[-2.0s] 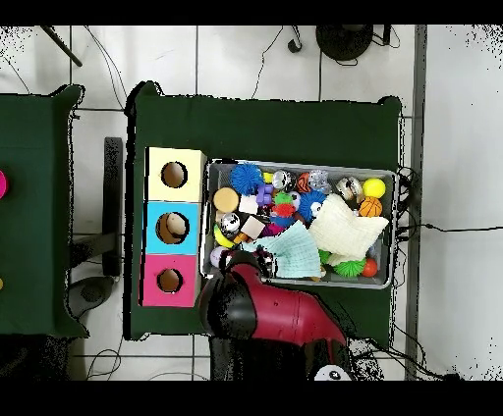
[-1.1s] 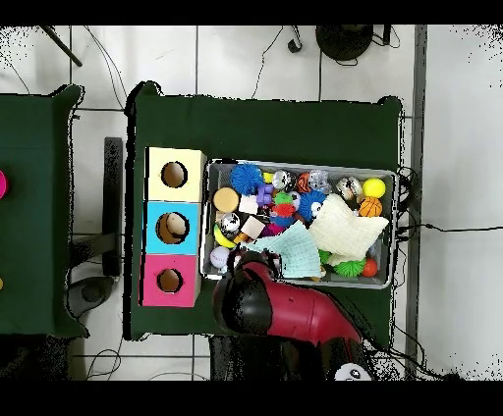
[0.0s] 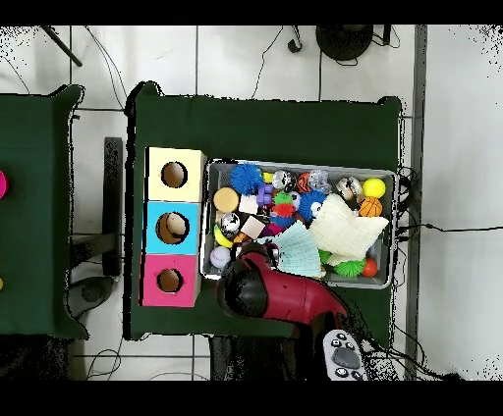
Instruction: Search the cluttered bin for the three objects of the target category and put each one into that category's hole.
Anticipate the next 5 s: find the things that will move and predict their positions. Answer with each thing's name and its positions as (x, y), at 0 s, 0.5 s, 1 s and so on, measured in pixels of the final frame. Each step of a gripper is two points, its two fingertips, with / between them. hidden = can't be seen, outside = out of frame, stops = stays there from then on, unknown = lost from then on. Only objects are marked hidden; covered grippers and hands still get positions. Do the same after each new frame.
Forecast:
gripper: (254, 239)/(269, 239) (270, 234)/(286, 235) (285, 221)/(301, 222) (300, 211)/(316, 212) (309, 205)/(324, 206) (315, 206)/(329, 206) (319, 196)/(334, 196) (319, 188)/(333, 188) stops

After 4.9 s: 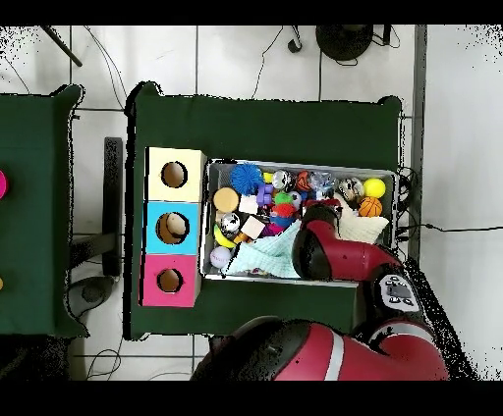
gripper: (317, 189)/(332, 188) (328, 188)/(328, 188) (327, 188)/(327, 188) (326, 187)/(326, 187) (323, 184)/(323, 184) (322, 177)/(322, 177) (321, 160)/(321, 160) (339, 160)/(339, 160) (356, 165)/(356, 165) (339, 158)/(357, 157) (330, 150)/(348, 149)

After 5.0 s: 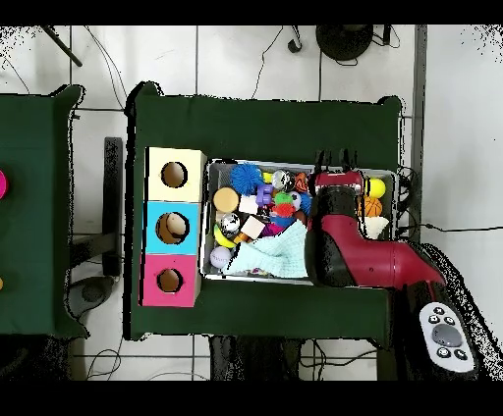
gripper: (330, 150)/(348, 148) (316, 149)/(334, 147) (302, 151)/(319, 149) (295, 150)/(312, 148) (292, 146)/(309, 144) (305, 146)/(323, 145) (322, 147)/(339, 147) (326, 153)/(342, 152) (320, 157)/(336, 156) (316, 163)/(331, 161) (313, 168)/(328, 166)

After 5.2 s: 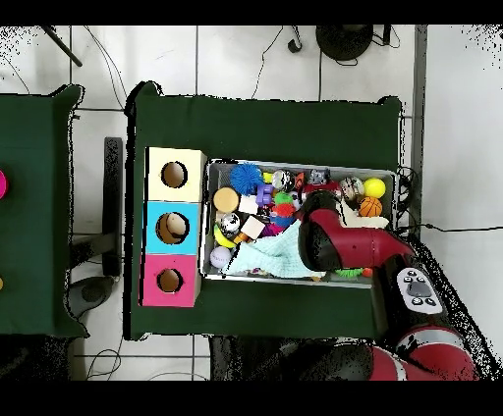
clear plastic toy: (318, 180) (318, 181) (317, 181) (316, 182) (317, 184) (317, 185) (318, 184) (316, 182) (305, 181) (291, 190) (282, 201)
gripper: (313, 171)/(328, 169) (312, 175)/(327, 173) (311, 172)/(326, 170) (309, 174)/(324, 172) (312, 175)/(322, 174) (317, 177)/(317, 177) (318, 176)/(319, 176) (318, 171)/(319, 171) (306, 168)/(307, 168) (292, 179)/(292, 179) (281, 190)/(282, 190)

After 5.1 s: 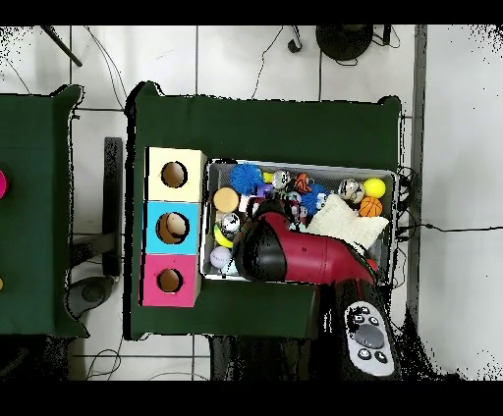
clear plastic toy: (280, 203) (273, 214) (263, 224) (249, 227) (233, 229) (208, 233) (188, 235) (178, 234) (179, 230) (180, 229) (184, 228)
gripper: (278, 192)/(279, 192) (273, 205)/(273, 205) (266, 215)/(267, 215) (251, 220)/(251, 220) (235, 218)/(236, 218) (217, 219)/(217, 219) (183, 227)/(184, 228) (184, 224)/(184, 225) (187, 218)/(187, 218) (179, 201)/(191, 207) (182, 197)/(197, 205)

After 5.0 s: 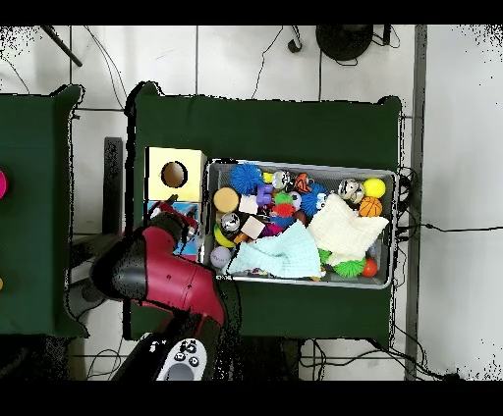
clear plastic toy: (184, 228) (190, 229) (196, 228) (207, 224) (224, 217) stops
gripper: (183, 197)/(197, 205) (185, 196)/(200, 204) (189, 194)/(203, 202) (192, 193)/(206, 202) (191, 194)/(205, 203) (188, 195)/(202, 203) (212, 187)/(226, 196) (230, 185)/(244, 194) (232, 190)/(245, 198) (224, 199)/(237, 206) (218, 202)/(231, 208)

